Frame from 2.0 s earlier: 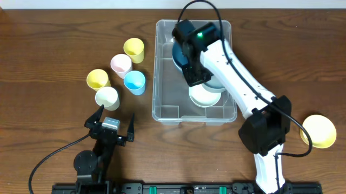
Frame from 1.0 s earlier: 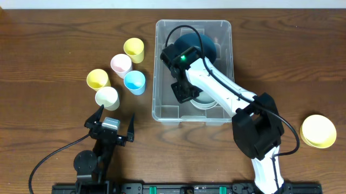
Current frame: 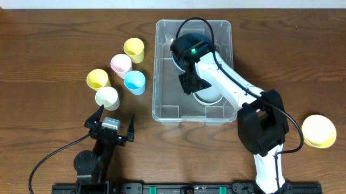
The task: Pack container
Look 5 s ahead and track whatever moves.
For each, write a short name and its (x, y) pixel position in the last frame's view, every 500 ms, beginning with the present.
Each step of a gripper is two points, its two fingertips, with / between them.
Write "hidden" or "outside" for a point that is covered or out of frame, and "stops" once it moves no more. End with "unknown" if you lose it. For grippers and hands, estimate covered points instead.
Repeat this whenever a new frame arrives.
small yellow bowl: (318, 131) (318, 131) (318, 131) (318, 131) (318, 132) (317, 132) (314, 134) (311, 100) (254, 60) hidden (211, 75)
robot's right gripper: (191, 91)/(202, 87) (192, 64)/(220, 57) (262, 47)/(292, 60) (312, 98)/(329, 125) (299, 110)/(314, 133) (291, 113)/(308, 132) (298, 120)/(302, 125) (306, 101)/(306, 101) (238, 46)/(238, 46) (202, 69)/(202, 69) (195, 83)/(195, 83)

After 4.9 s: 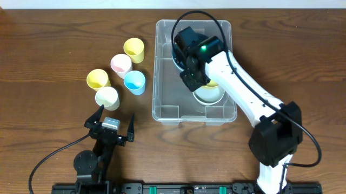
small pale grey-blue bowl: (209, 89) (210, 99) (210, 100) (210, 101) (210, 102) (210, 102) (209, 101) (209, 100) (210, 96) (210, 93) (212, 92)
small white bowl: (208, 91) (210, 100) (210, 101) (210, 102) (210, 103) (210, 103) (209, 103) (209, 101) (210, 97) (210, 94) (212, 93)
small yellow bowl: (211, 73) (212, 80) (213, 80) (214, 81) (214, 83) (212, 90) (210, 96) (209, 99) (210, 95) (211, 91) (213, 90)
robot's right gripper: (196, 81)/(196, 81) (198, 89)/(198, 89) (197, 91)/(197, 91) (198, 81)/(198, 81) (196, 92)/(196, 92) (195, 105)/(195, 105) (195, 108)/(195, 108) (194, 101)/(196, 101) (195, 93)/(197, 92) (195, 89)/(199, 87) (200, 84)/(206, 82)

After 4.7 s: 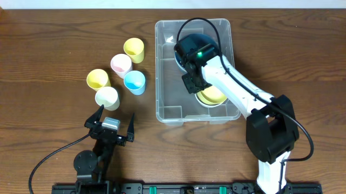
robot's left gripper: (104, 106)/(133, 113) (104, 106)/(133, 113) (104, 106)/(133, 113) (104, 106)/(133, 113) (104, 106)/(133, 113) (104, 106)/(133, 113) (105, 106)/(133, 113) (101, 102)/(132, 112) (94, 106)/(122, 101) (83, 122)/(103, 101) (86, 122)/(103, 101)
robot's right gripper: (196, 87)/(202, 85) (201, 84)/(211, 80) (194, 83)/(218, 75) (224, 45)/(254, 47) (270, 54)/(296, 68) (272, 71)/(295, 87) stops

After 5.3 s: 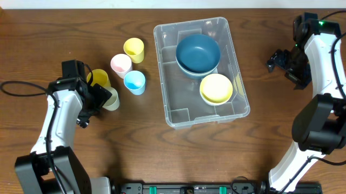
pale mint cup: (108, 99) (108, 99) (108, 99) (107, 100) (107, 101) (107, 101) (138, 84) (172, 77) (183, 82) (184, 87) (185, 91)
robot's left gripper: (88, 119)/(105, 99) (94, 112)/(103, 101) (95, 111)/(104, 102) (99, 108)/(102, 106) (101, 109)/(101, 109) (99, 108)/(100, 107) (115, 81)/(115, 81) (167, 80)/(168, 80) (174, 86)/(175, 86) (174, 89)/(174, 89) (175, 92)/(175, 92)

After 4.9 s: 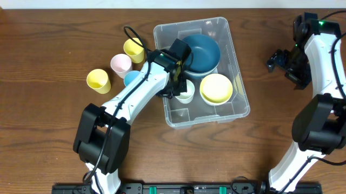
clear plastic bin: (201, 72) (201, 72) (197, 72) (185, 73) (184, 73) (184, 73) (185, 73) (188, 74) (191, 74) stops
small pale grey-blue bowl: (216, 90) (216, 90) (213, 91) (199, 95) (198, 96) (198, 96) (200, 96) (203, 96) (206, 96) stops
small white bowl: (216, 91) (216, 91) (212, 92) (199, 96) (198, 96) (198, 96) (200, 96) (203, 96) (206, 96) stops
small yellow bowl: (216, 89) (216, 89) (213, 90) (199, 94) (198, 94) (199, 94) (200, 95) (203, 94) (207, 94) stops
pale mint cup: (184, 91) (186, 90) (183, 88) (170, 86) (171, 86) (174, 85) (176, 83) (178, 84) (181, 84) stops
robot's left gripper: (174, 93)/(175, 93) (176, 89)/(177, 89) (174, 88)/(175, 88) (159, 85)/(176, 85) (160, 81)/(176, 82) (165, 84)/(181, 84) (166, 83)/(182, 82) (174, 84)/(190, 83) (171, 77)/(194, 77) (127, 60)/(155, 50) (77, 79)/(100, 60)

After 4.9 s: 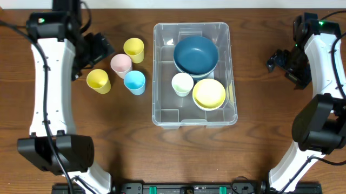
yellow cup: (98, 81) (98, 81) (98, 81) (98, 81) (94, 74) (117, 54) (169, 70) (182, 79) (182, 77) (182, 81) (182, 82)
robot's left gripper: (82, 73)/(106, 55) (74, 91)/(94, 73) (82, 99)/(100, 83) (89, 91)/(94, 87) (88, 84)/(88, 84) (92, 58)/(93, 57) (162, 75)/(163, 75) (170, 82)/(170, 81) (171, 78)/(171, 78) (170, 79)/(171, 79) (162, 78)/(179, 77)

